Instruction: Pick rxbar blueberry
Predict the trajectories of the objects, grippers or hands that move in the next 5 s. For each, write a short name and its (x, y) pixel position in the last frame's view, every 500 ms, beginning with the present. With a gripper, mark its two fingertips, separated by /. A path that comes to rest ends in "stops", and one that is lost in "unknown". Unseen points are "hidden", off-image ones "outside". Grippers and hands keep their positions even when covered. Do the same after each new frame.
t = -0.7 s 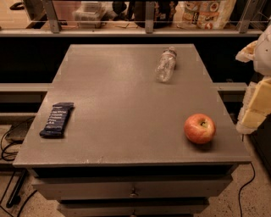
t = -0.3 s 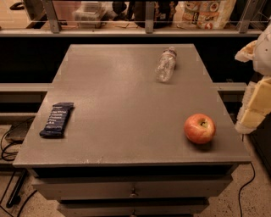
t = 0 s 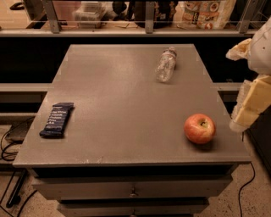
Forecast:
robot gripper: (235, 127)/(229, 55) (201, 123)/(193, 51) (181, 121)/(176, 50) (169, 120)/(167, 50) (143, 121)/(145, 53) (112, 123)/(116, 58) (84, 128)/(87, 66) (84, 128)/(88, 66) (74, 130)/(81, 72) (61, 134)/(71, 79) (52, 136)/(62, 83)

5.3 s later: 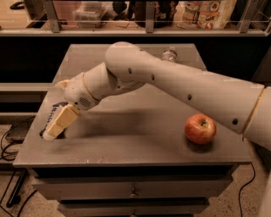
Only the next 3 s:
dark blue snack bar: (57, 120) (57, 120) (57, 120) (57, 118) (57, 115) (58, 110) (61, 95)
robot gripper: (47, 137)/(56, 86) (49, 139)/(59, 90) (52, 141)/(63, 96) (51, 134)/(61, 99) (50, 127)/(57, 105) (52, 120)/(58, 99) (56, 106)/(60, 82)

